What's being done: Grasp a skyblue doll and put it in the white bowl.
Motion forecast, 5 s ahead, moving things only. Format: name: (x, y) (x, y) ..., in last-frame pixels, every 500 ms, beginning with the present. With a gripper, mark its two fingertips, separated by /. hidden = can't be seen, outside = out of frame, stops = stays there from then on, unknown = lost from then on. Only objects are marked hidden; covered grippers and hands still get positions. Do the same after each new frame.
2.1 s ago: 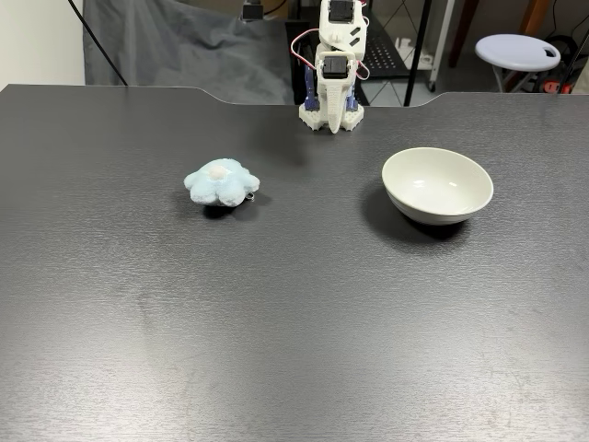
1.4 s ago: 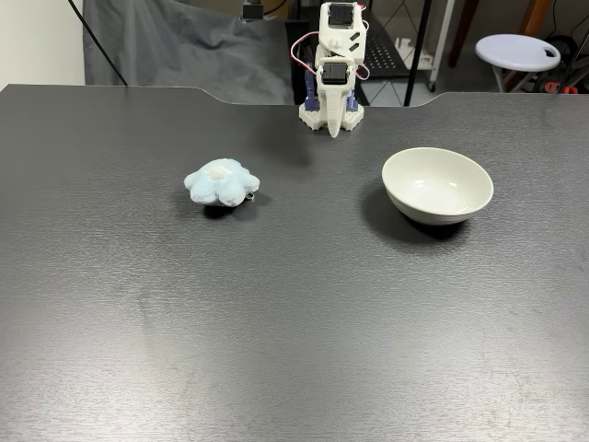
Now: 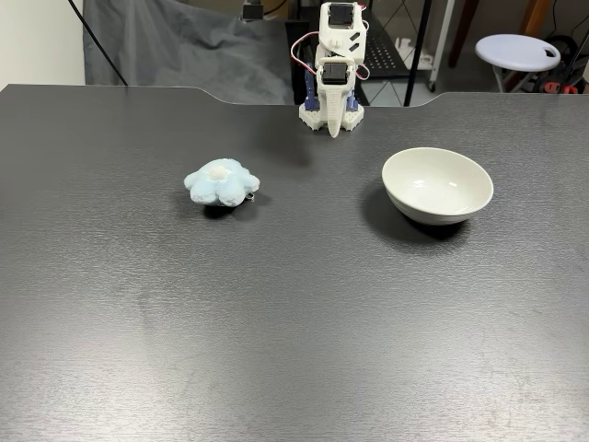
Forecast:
gripper: (333, 138)/(333, 138) (333, 138)/(333, 138) (333, 138)/(333, 138) outside (298, 32)/(298, 30) (261, 79)/(259, 78) (266, 101)/(263, 101) (249, 121)/(214, 131) (250, 122)/(207, 136) (260, 146)/(233, 176) (233, 149)/(198, 175)

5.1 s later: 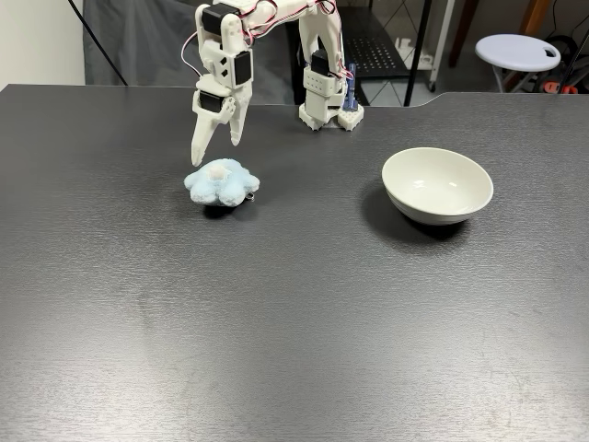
sky-blue plush doll: (222, 183) (222, 183) (222, 183) (222, 183) (222, 183) (221, 183) (221, 183) (221, 183) (224, 179) (227, 174) (220, 155)
gripper: (234, 145)/(200, 173) (242, 146)/(211, 179) (245, 142)/(225, 179) (255, 145)/(243, 185) (258, 147)/(248, 186) (256, 161)/(245, 202) (233, 155)/(212, 191) (237, 164)/(218, 204) (238, 165)/(219, 202) (236, 168)/(230, 180) (228, 164)/(221, 175)

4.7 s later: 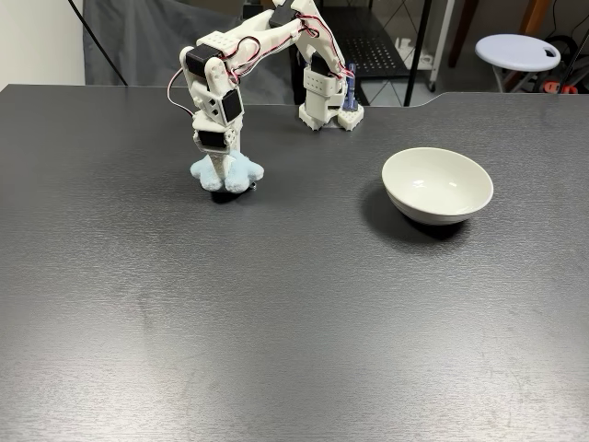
sky-blue plush doll: (227, 172) (215, 144) (256, 122) (323, 118) (382, 123) (438, 125) (453, 127) (464, 154) (451, 173) (441, 189) (441, 189)
gripper: (236, 168)/(230, 180) (221, 152)/(213, 162) (245, 124)/(241, 130) (346, 125)/(355, 130) (412, 131)/(427, 137) (431, 127)/(448, 132) (443, 123)/(461, 127) (444, 116)/(510, 132) (394, 127)/(443, 156) (305, 108)/(305, 127) (330, 44)/(350, 22)

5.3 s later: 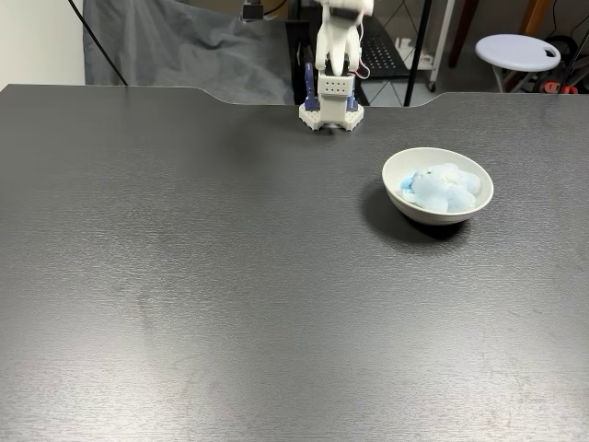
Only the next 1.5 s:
gripper: (338, 71)/(364, 37) (333, 142)/(351, 134) (334, 144)/(335, 143) (335, 144)/(335, 144)

